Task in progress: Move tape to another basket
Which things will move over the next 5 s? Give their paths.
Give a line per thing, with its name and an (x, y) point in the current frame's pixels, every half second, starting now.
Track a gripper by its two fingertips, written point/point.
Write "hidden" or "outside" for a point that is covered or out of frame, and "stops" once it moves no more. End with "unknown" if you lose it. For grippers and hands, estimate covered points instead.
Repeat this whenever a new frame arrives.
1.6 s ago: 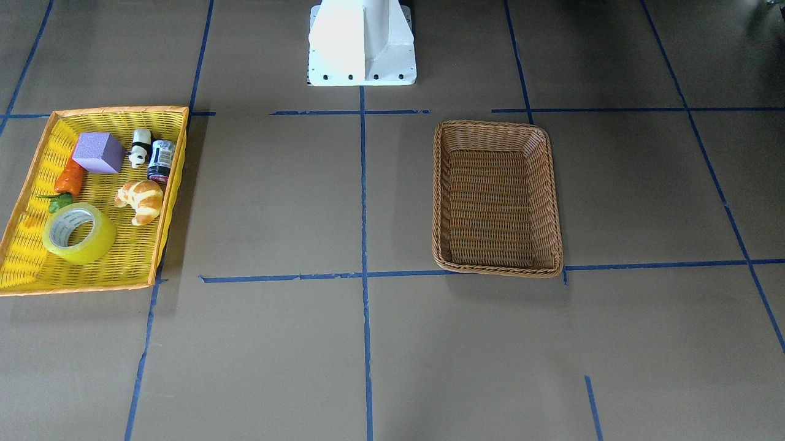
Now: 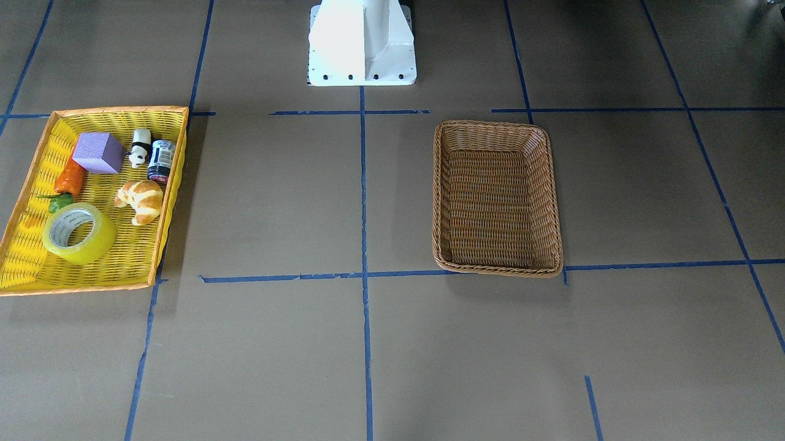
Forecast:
yellow tape roll: (80, 233) (80, 233) (80, 233) (80, 233) (80, 233) (80, 233) (83, 230) (95, 221) (106, 212) (145, 181) (213, 127)
robot's left gripper: outside outside outside outside outside outside outside outside outside (723, 164)/(693, 161) (584, 135)/(551, 122)
robot's right gripper: outside outside outside (8, 214)/outside (55, 222)/(8, 238) (66, 232)/(23, 247) (64, 241)/(39, 250) (63, 241)/(54, 245) (85, 221)/(75, 224) (130, 175)/(122, 177) (213, 122)/(208, 125)

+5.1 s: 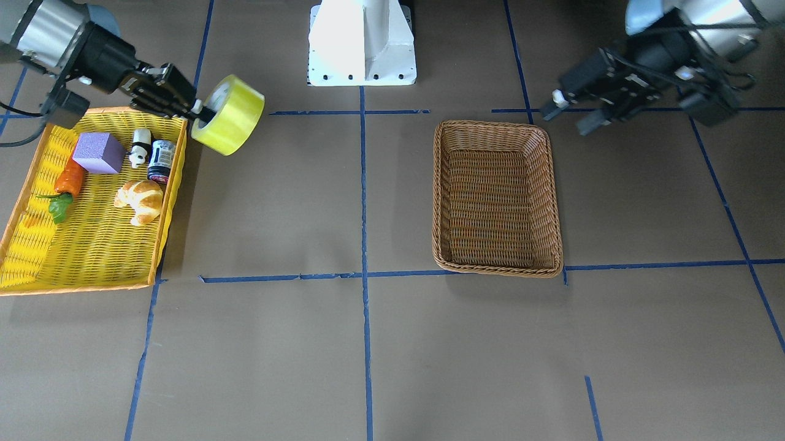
yellow tape roll: (228, 115) (288, 61) (333, 19) (345, 9) (354, 2) (358, 1) (362, 0) (367, 0) (376, 0) (390, 9) (425, 53)
robot's left gripper: (556, 123)/(522, 107) (464, 74)/(439, 41) (414, 20)/outside outside outside outside outside outside outside outside (413, 38)/(413, 38)
robot's right gripper: (229, 111)/(224, 114) (301, 58)/(297, 63) (322, 19)/(319, 26) outside/(341, 7) outside outside outside outside outside outside/(315, 6) (270, 26)/(264, 57)

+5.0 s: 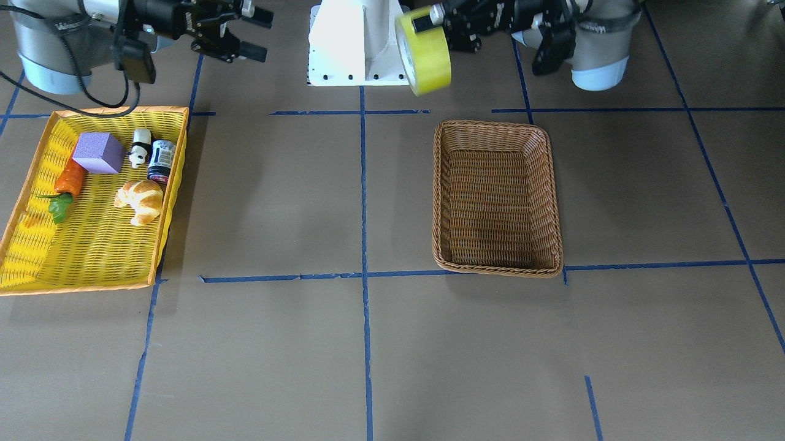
yellow tape roll: (423, 50) (452, 100) (480, 149) (496, 180) (496, 187) (497, 194) stops
robot's left gripper: (410, 30)/(410, 29) (437, 125)/(437, 125) (461, 173)/(461, 173) (471, 186)/(471, 186) (474, 201)/(474, 201) (473, 207)/(473, 207) (484, 206)/(469, 209) (550, 182)/(502, 185) (704, 170)/(644, 163) outside outside
robot's right gripper: (272, 22)/(267, 54) (240, 85)/(223, 108) (201, 124)/(176, 138) (195, 131)/(169, 143) (198, 132)/(172, 143) (199, 136)/(173, 147) (198, 137)/(173, 148) (171, 152)/(143, 161) (88, 174)/(49, 183) outside outside

